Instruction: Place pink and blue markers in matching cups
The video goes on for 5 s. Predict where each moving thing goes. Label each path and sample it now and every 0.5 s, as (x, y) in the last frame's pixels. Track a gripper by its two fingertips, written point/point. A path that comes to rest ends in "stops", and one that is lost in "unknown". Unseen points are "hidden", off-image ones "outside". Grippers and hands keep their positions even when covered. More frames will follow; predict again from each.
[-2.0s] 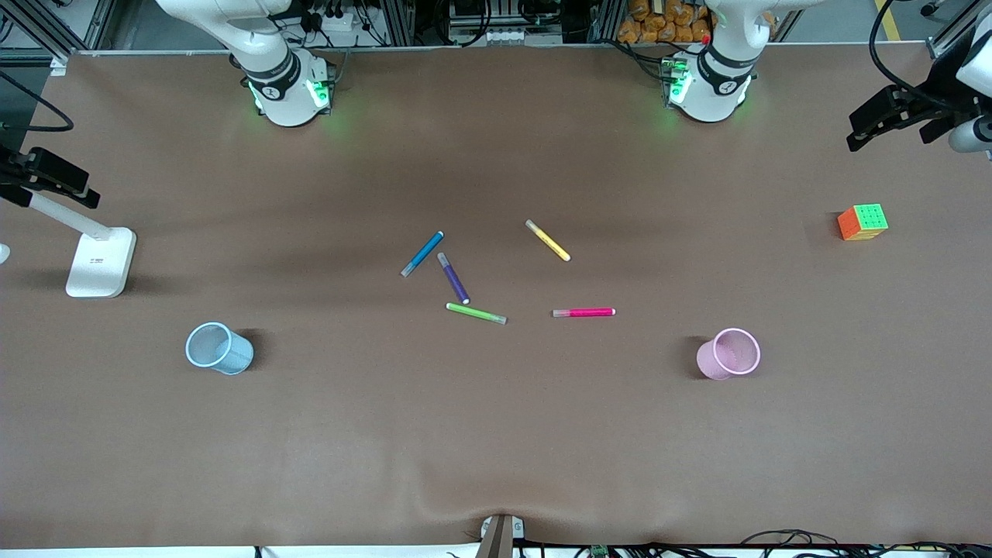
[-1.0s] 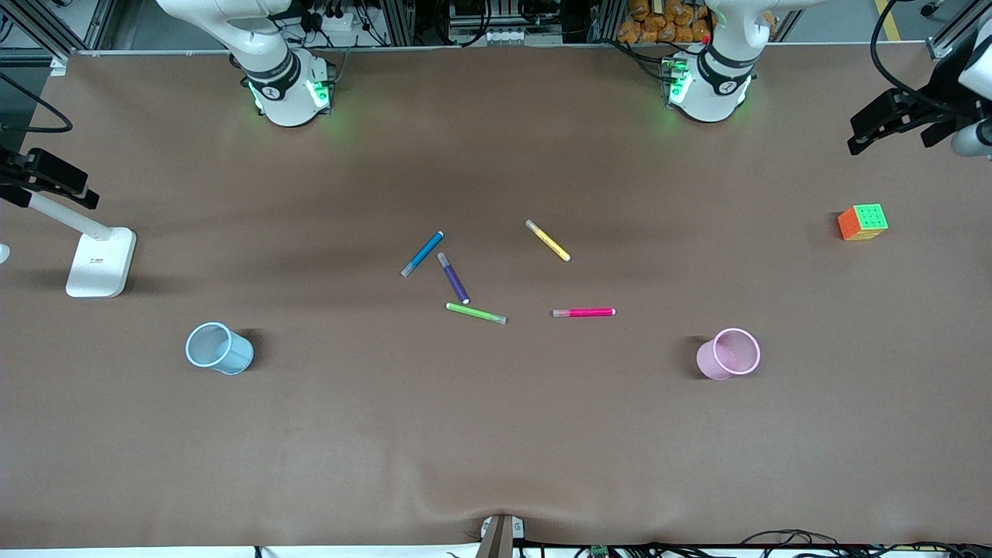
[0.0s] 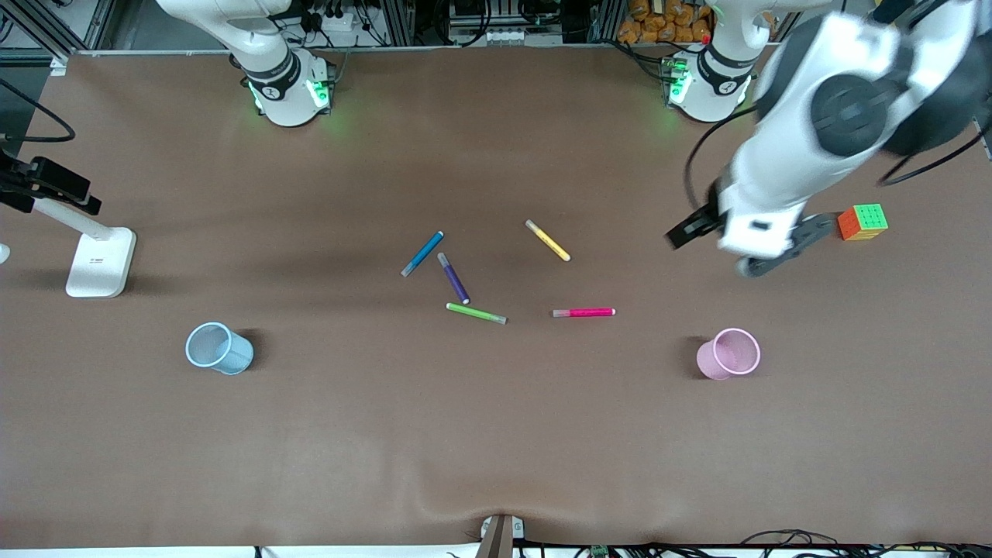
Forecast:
pink marker: (584, 313) (584, 313) (584, 313) (584, 313) (584, 313) (584, 313) hidden hidden hidden hidden (643, 321)
robot's left gripper: (681, 241)/(726, 212) (617, 288)/(644, 248) (588, 310)/(598, 269) (580, 320)/(581, 278) (569, 320)/(569, 282) (566, 322)/(565, 291) (565, 320)/(565, 299) (563, 316)/(563, 301) (563, 314)/(564, 307) (571, 329)/(571, 322) (603, 322)/(603, 313)
robot's right gripper: (36, 208)/(98, 209) (46, 220)/(107, 221) (52, 225)/(112, 227) (81, 246)/(137, 249) (87, 252)/(141, 256) (106, 246)/(158, 257) (147, 235)/(195, 256) (191, 227)/(233, 254) (246, 240)/(282, 266) (318, 244)/(349, 269) (358, 252)/(383, 274)

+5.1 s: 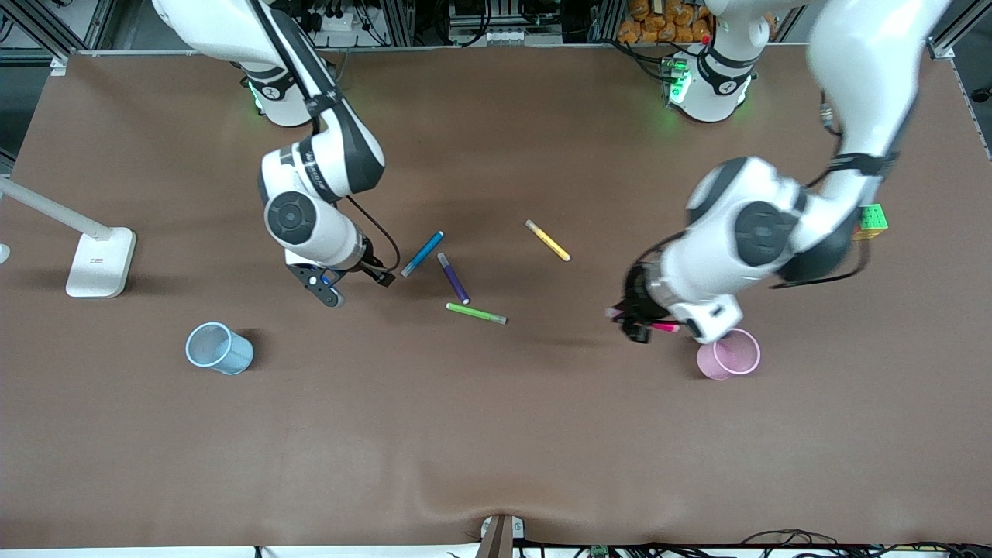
pink marker: (643, 321) (683, 323) (723, 325) (734, 330) (734, 334) (734, 341) (730, 352) stops
blue marker: (422, 254) (422, 254) (422, 254) (425, 254) (419, 251) (387, 254) (327, 282) (248, 308) (209, 331) (199, 345) (193, 349)
robot's left gripper: (619, 319)/(619, 310) (703, 308)/(705, 299) (714, 312)/(717, 304) (723, 320)/(725, 312) (721, 325)/(723, 317) (725, 330)/(727, 323) (732, 348)/(739, 317) (776, 346)/(786, 303) (819, 283)/(852, 252) (854, 245)/(905, 224) (899, 207)/(965, 191)
robot's right gripper: (363, 253)/(387, 275) (386, 262)/(406, 280) (396, 265)/(411, 279) (403, 270)/(411, 277) (399, 268)/(404, 272) (365, 276)/(370, 280) (297, 312)/(304, 317) (219, 339)/(227, 343) (169, 373)/(178, 376) (162, 387)/(171, 389) (161, 390)/(170, 392)

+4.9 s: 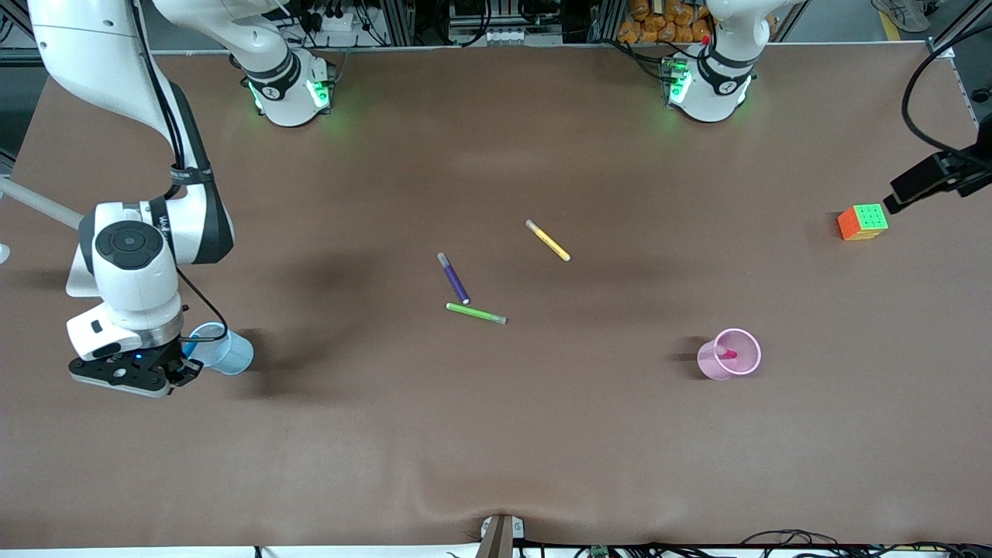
blue marker: (191, 349) (201, 350) (206, 351) (210, 351) stops
robot's left gripper: (893, 212)/(958, 196) (893, 187)/(959, 172) (882, 165)/(946, 151) (871, 166)/(936, 152) (874, 166)/(938, 152) (874, 166)/(938, 152) (877, 167)/(940, 152) (877, 167)/(941, 153) (877, 167)/(941, 153) (879, 163)/(943, 148) (880, 150)/(946, 139)
robot's right gripper: (157, 390)/(166, 392) (173, 389)/(182, 391) (181, 383)/(191, 385) (165, 382)/(200, 390) (144, 384)/(186, 394) (134, 376)/(179, 388) (129, 361)/(174, 376) (115, 347)/(165, 364) (122, 345)/(174, 359) (149, 346)/(200, 357) (97, 309)/(152, 320)

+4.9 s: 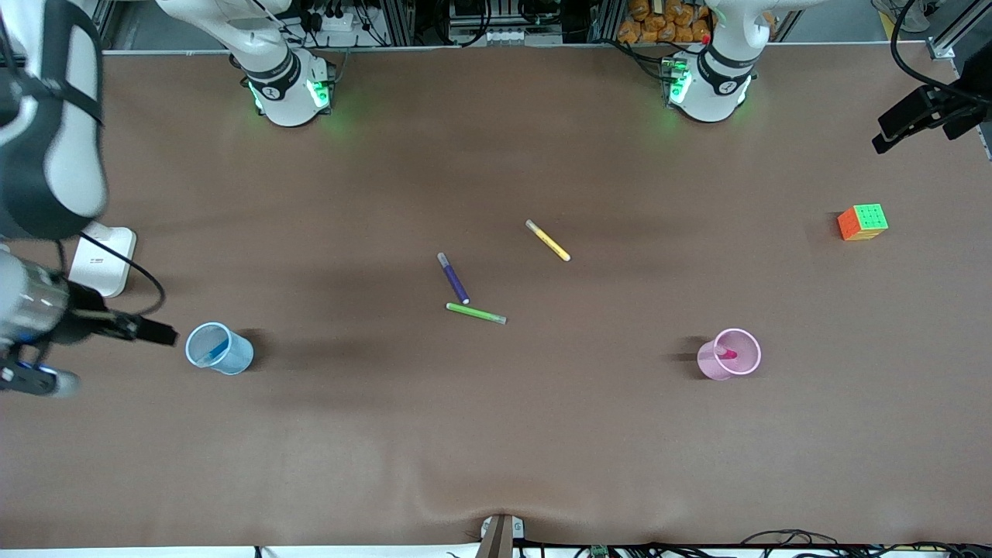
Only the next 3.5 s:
robot's left gripper: (880, 152)/(946, 139) (864, 150)/(931, 140) (858, 150)/(924, 141) stops
robot's right gripper: (120, 330)/(174, 340) (36, 239)/(95, 251) (36, 198)/(92, 212) (52, 193)/(111, 201) (48, 194)/(108, 200) (38, 194)/(102, 199) stops

